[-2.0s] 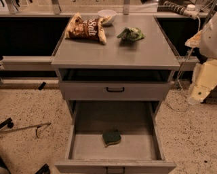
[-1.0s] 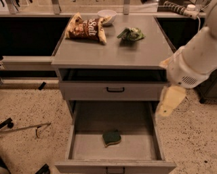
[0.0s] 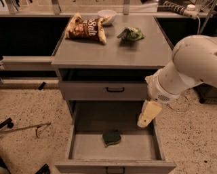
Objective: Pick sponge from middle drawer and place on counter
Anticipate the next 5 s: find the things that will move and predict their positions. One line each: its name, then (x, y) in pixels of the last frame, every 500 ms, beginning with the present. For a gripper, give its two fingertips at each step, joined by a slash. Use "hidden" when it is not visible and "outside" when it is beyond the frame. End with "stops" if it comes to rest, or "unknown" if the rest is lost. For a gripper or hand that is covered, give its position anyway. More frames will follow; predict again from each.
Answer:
robot gripper with cream fingers: (141, 126)/(146, 79) (128, 130)/(133, 87) (107, 136)/(114, 99) (105, 141)/(112, 106) (105, 145)/(112, 111) (107, 147)/(115, 115) (109, 150)/(117, 121) (105, 150)/(113, 121) (101, 149)/(108, 122) (103, 149)/(110, 122) (105, 150)/(112, 123)

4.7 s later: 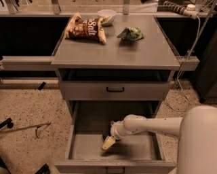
green and yellow sponge: (112, 138) (112, 138) (112, 138) (111, 138) (111, 138) (111, 137) (112, 135) (114, 130) (119, 117) (119, 113) (116, 95)
robot gripper with cream fingers: (103, 149)/(111, 122) (105, 150)/(113, 123) (107, 152)/(115, 125) (107, 150)/(114, 126) (106, 146)/(113, 126) (106, 143)/(112, 128) (106, 141)/(111, 128) (109, 135)/(113, 122) (115, 123)/(119, 109) (114, 120)/(118, 105) (111, 102)/(115, 86)

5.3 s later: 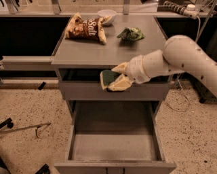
green and yellow sponge: (114, 80) (114, 67) (114, 55) (124, 36) (134, 30) (138, 37) (139, 47) (138, 53) (139, 55) stops
robot gripper with cream fingers: (109, 87)/(112, 70) (109, 75)/(112, 57) (108, 64)/(112, 45) (118, 44)/(123, 26) (127, 36)/(134, 21) (131, 43)/(138, 30) (133, 52)/(139, 39) (132, 57)/(139, 46) (132, 58)/(139, 47) (132, 58)/(139, 47) (132, 62)/(141, 44)

